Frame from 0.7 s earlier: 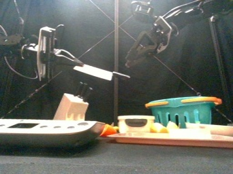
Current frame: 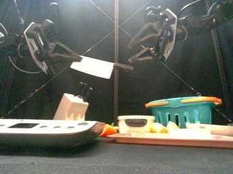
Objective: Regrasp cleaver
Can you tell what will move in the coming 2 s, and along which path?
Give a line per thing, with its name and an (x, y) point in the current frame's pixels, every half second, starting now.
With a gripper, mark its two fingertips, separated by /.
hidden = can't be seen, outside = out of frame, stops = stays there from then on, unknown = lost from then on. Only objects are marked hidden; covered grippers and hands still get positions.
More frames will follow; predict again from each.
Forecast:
right gripper: (129, 46)/(129, 61) (127, 52)/(129, 68) (122, 62)/(124, 73) (121, 66)/(123, 72) (120, 66)/(122, 71)

